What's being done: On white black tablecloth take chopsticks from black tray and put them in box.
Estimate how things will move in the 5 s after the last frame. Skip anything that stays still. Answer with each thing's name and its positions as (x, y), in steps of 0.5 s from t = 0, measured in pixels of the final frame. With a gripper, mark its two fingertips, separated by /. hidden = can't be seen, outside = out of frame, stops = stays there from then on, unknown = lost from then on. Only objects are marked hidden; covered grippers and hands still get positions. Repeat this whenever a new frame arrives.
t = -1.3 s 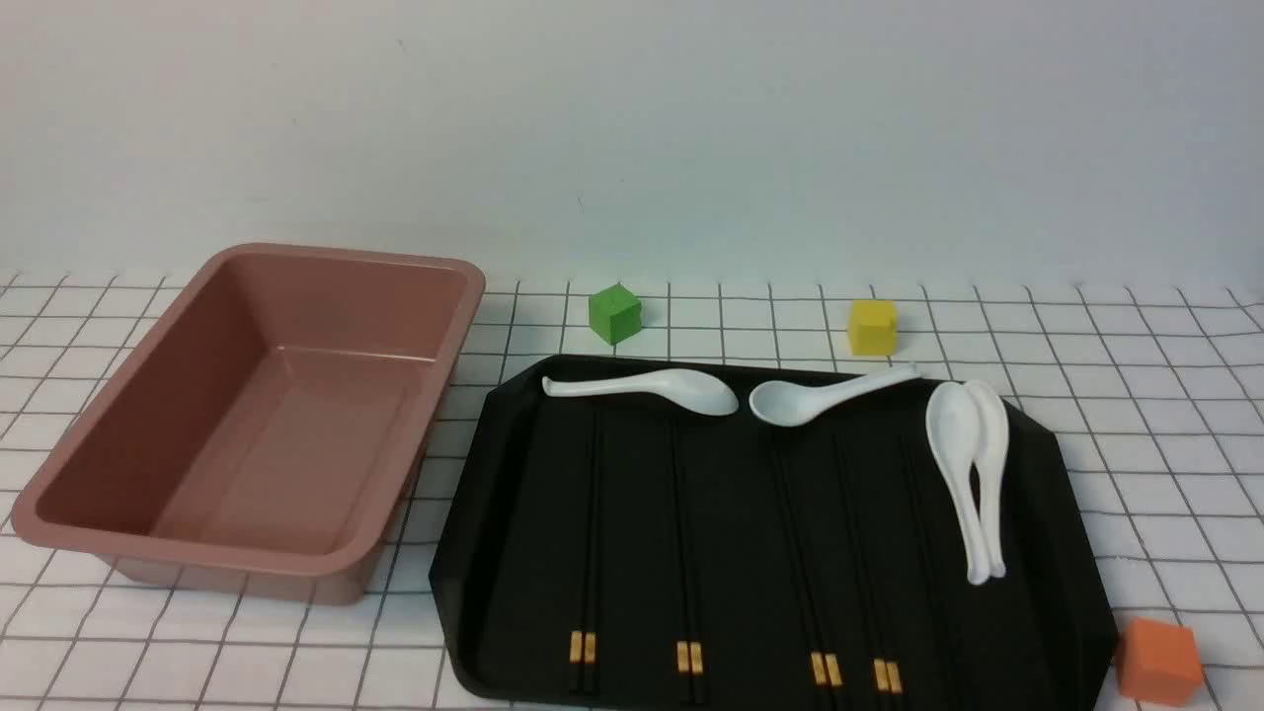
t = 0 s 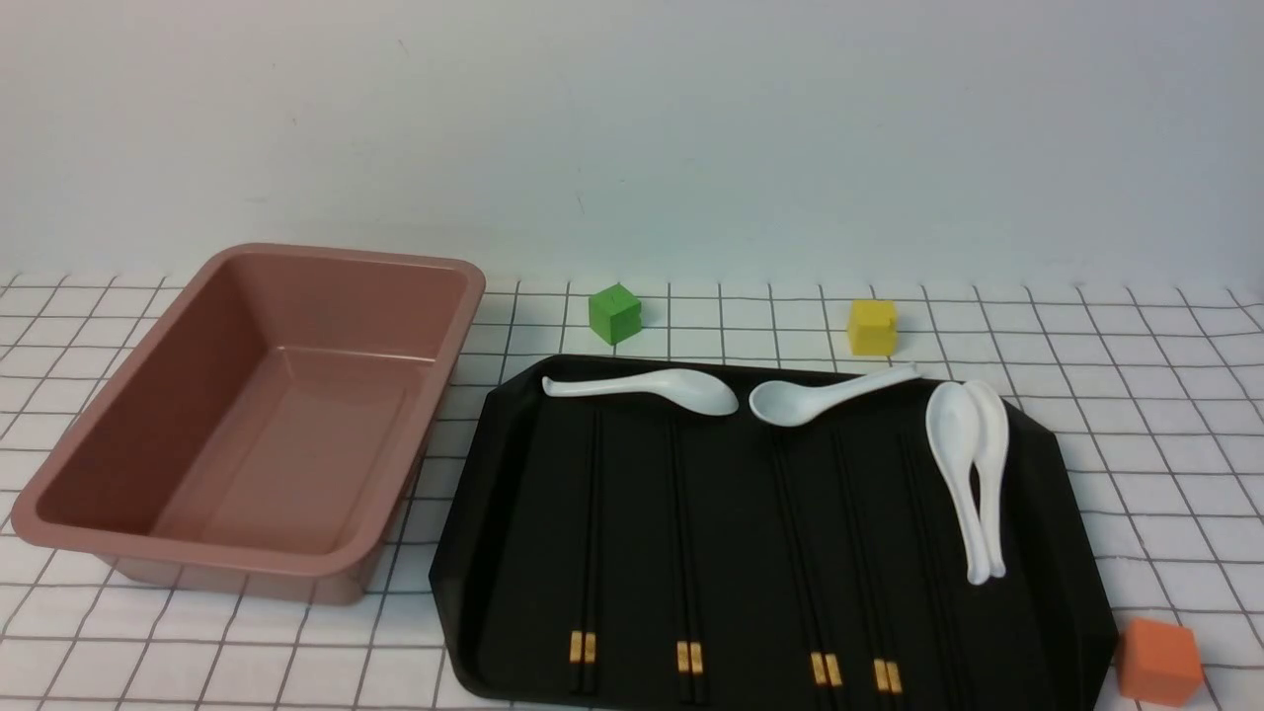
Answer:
black chopstick with gold band: (585, 549) (585, 549) (585, 549) (585, 549) (585, 549) (585, 549) (530, 514) (392, 427) (255, 339) (267, 426) (256, 451)
black chopstick with gold band: (594, 549) (594, 549) (594, 549) (594, 549) (594, 549) (594, 549) (540, 514) (403, 427) (266, 339) (280, 426) (292, 451)
robot's left gripper: outside outside outside (49, 591)/(40, 569) outside (539, 599)/(573, 596) (564, 604)/(615, 608) (583, 601)/(603, 602) (280, 367)/(304, 361) (253, 460)/(280, 456) (154, 336)/(155, 336)

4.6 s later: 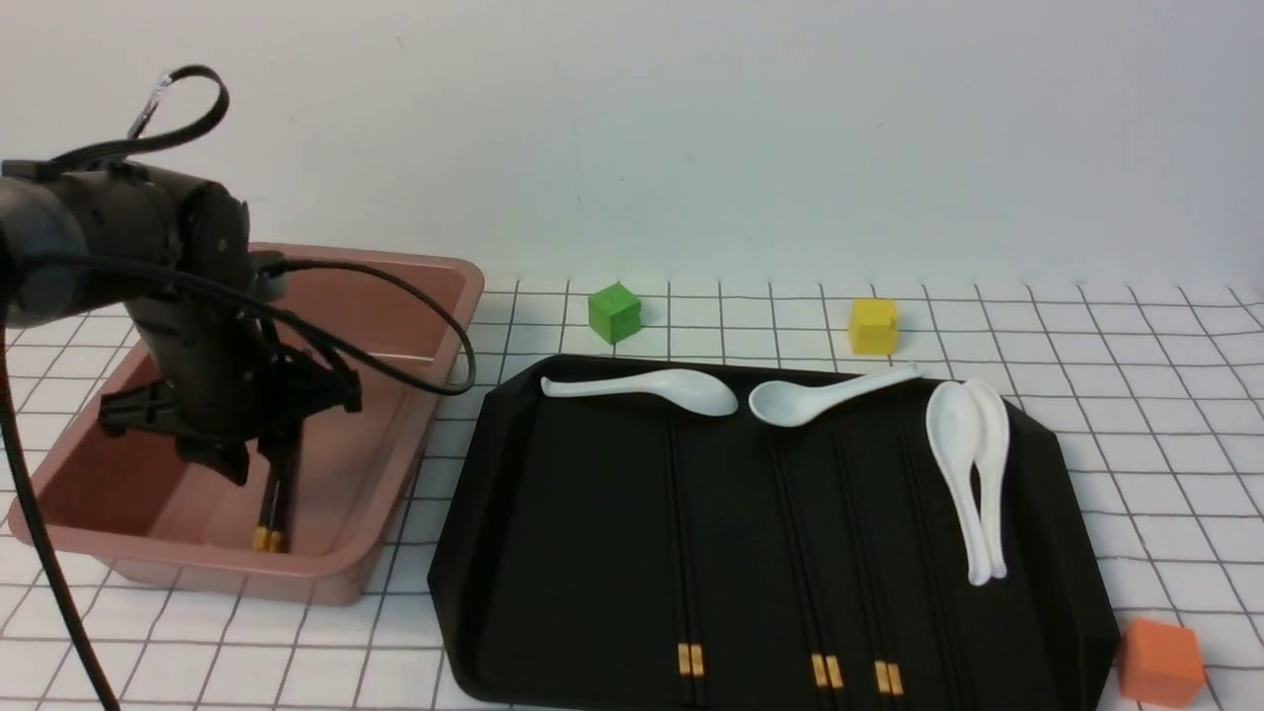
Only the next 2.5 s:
black chopstick with gold band: (277, 452) (251, 450) stops
robot's left gripper: (249, 470)/(284, 466) (117, 309)/(117, 309) outside outside outside outside

